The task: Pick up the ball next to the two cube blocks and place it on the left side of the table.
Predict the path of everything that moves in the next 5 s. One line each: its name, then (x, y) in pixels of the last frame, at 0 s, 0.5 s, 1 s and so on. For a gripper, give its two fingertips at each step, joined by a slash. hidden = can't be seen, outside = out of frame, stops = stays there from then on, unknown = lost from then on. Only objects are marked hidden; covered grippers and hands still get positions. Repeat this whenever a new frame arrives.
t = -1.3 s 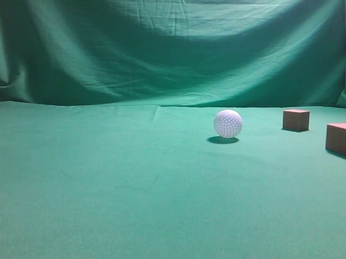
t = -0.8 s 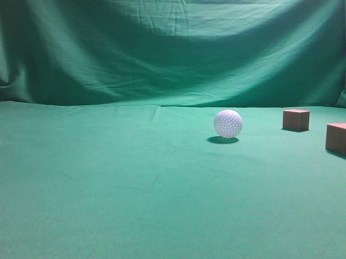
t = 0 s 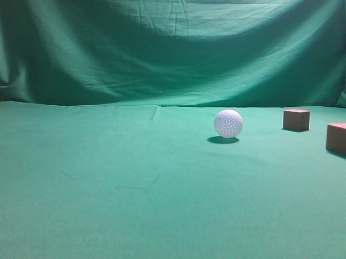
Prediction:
white golf ball: (228, 124) (228, 124) (228, 124) (228, 124) (230, 124) (171, 79) (61, 28) hidden hidden hidden hidden
robot's right gripper: outside outside outside (235, 78)/(265, 82) (210, 129)/(238, 130) (186, 83)/(200, 86) (33, 23)/(54, 29) outside outside outside/(21, 28) outside

